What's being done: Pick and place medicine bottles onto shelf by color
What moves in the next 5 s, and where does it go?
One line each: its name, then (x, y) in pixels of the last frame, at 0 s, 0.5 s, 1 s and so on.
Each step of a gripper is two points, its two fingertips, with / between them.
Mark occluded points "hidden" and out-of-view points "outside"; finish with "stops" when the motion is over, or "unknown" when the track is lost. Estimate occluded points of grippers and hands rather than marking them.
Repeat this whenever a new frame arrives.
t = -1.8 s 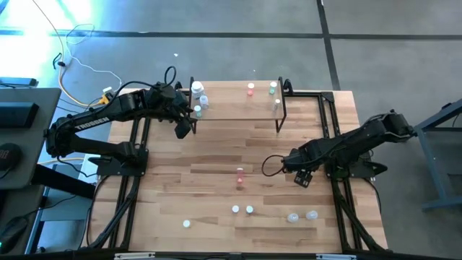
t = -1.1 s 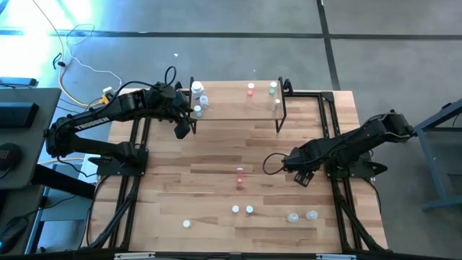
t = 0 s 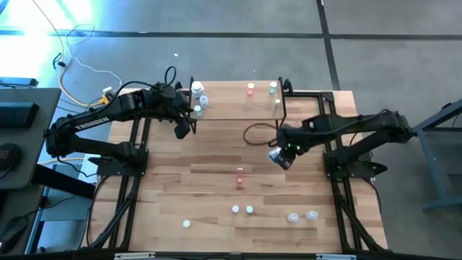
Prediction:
large white medicine bottle: (276, 155) (271, 117) (271, 77) (267, 70) (262, 86) (261, 93) (261, 99) (261, 104) stops
robot's right gripper: (281, 155)/(286, 150) (277, 119)/(282, 113) (279, 76)/(284, 69) (273, 73)/(277, 65) (268, 97)/(269, 89) (266, 105)/(265, 97) (265, 107)/(265, 99) (267, 105)/(267, 98) (266, 107)/(265, 100) (263, 107)/(263, 96) (265, 105)/(265, 93)

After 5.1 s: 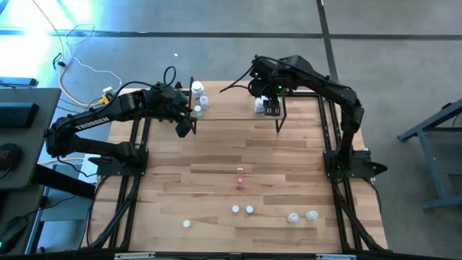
small yellow bottle with white cap: (186, 224) (186, 224) (186, 224) (186, 224) (186, 224) (186, 224) (186, 224) hidden hidden hidden (195, 201)
robot's left gripper: (193, 111)/(197, 119) (192, 132)/(195, 141) (187, 164)/(188, 174) (182, 183)/(182, 193) (187, 203)/(186, 214) (187, 215)/(186, 226) (189, 218)/(187, 229) (189, 219)/(187, 230) (190, 219)/(189, 229) (190, 221)/(190, 226) (198, 210)/(197, 215)
robot's right gripper: (266, 104)/(266, 92) (271, 99)/(274, 87) (271, 94)/(278, 85) (267, 104)/(273, 95) (266, 109)/(272, 99) stops

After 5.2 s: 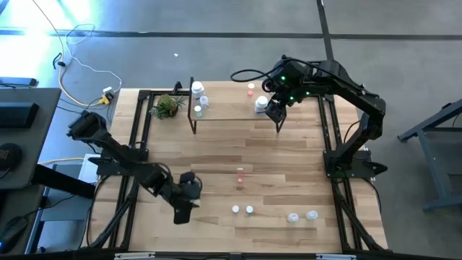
small yellow bottle with white cap: (195, 201) (197, 162) (199, 121) (201, 103) hidden hidden hidden hidden hidden hidden hidden
robot's left gripper: (200, 201)/(199, 206) (203, 167)/(204, 172) (201, 115)/(203, 120) (207, 93)/(209, 98) (213, 87)/(215, 91) (218, 95)/(220, 99) (219, 98)/(222, 102) (217, 99)/(221, 103) (216, 102)/(219, 105) stops

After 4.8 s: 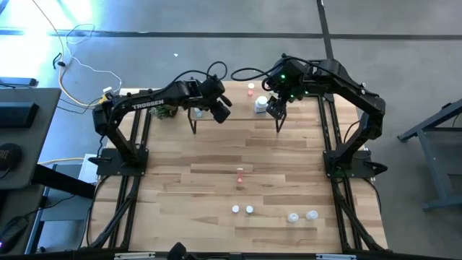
robot's left gripper: (216, 102)/(220, 106) (215, 102)/(221, 108) (217, 98)/(224, 104) (218, 95)/(224, 102) (205, 111)/(210, 119) (198, 125)/(202, 133) (198, 130)/(201, 138) (200, 136)/(202, 145) stops
robot's right gripper: (268, 103)/(274, 93) (268, 103)/(274, 93) (268, 103)/(274, 93) (268, 104)/(274, 93) (272, 114)/(279, 105) (275, 148)/(282, 139) (283, 184)/(291, 176) (288, 206)/(298, 200) (290, 217)/(301, 213) (290, 218)/(300, 214) (289, 221)/(299, 217)

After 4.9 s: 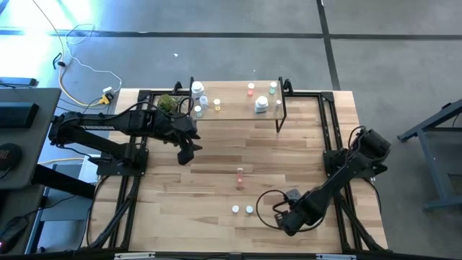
medium white plastic bottle: hidden hidden hidden hidden (248, 144) (247, 95) (250, 60) (248, 58) (243, 82) (240, 102) (244, 108)
robot's left gripper: (200, 139)/(202, 148) (200, 138)/(202, 147) (200, 138)/(202, 147) (200, 138)/(202, 147) (200, 133)/(202, 142) (198, 126)/(202, 135) (197, 121)/(201, 129) (197, 121)/(201, 129) (197, 121)/(201, 129) (201, 119)/(205, 127) (201, 119)/(205, 127)
robot's right gripper: (289, 221)/(299, 217) (292, 220)/(298, 218) (282, 211)/(288, 208) (264, 186)/(269, 182) (250, 148)/(254, 144) (249, 98)/(253, 93) (256, 56)/(261, 51) (252, 60)/(255, 54) (245, 89)/(247, 83) (244, 106)/(245, 100) (248, 110)/(248, 105)

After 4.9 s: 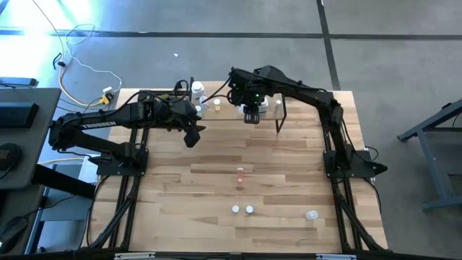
robot's left gripper: (201, 119)/(205, 127) (201, 119)/(205, 127) (201, 119)/(205, 127) (201, 119)/(205, 127) (201, 119)/(205, 127) (201, 119)/(205, 127) (201, 119)/(205, 127) (201, 119)/(205, 127) (198, 121)/(201, 130) (190, 131)/(191, 141) (187, 139)/(188, 149)
robot's right gripper: (247, 111)/(248, 105) (251, 112)/(251, 106) (251, 113)/(251, 107) (252, 113)/(252, 108) (251, 112)/(252, 107) (250, 113)/(250, 105) (249, 108)/(250, 100) (249, 103)/(251, 94) (249, 106)/(254, 99) (248, 133)/(253, 126) (243, 162)/(249, 155)

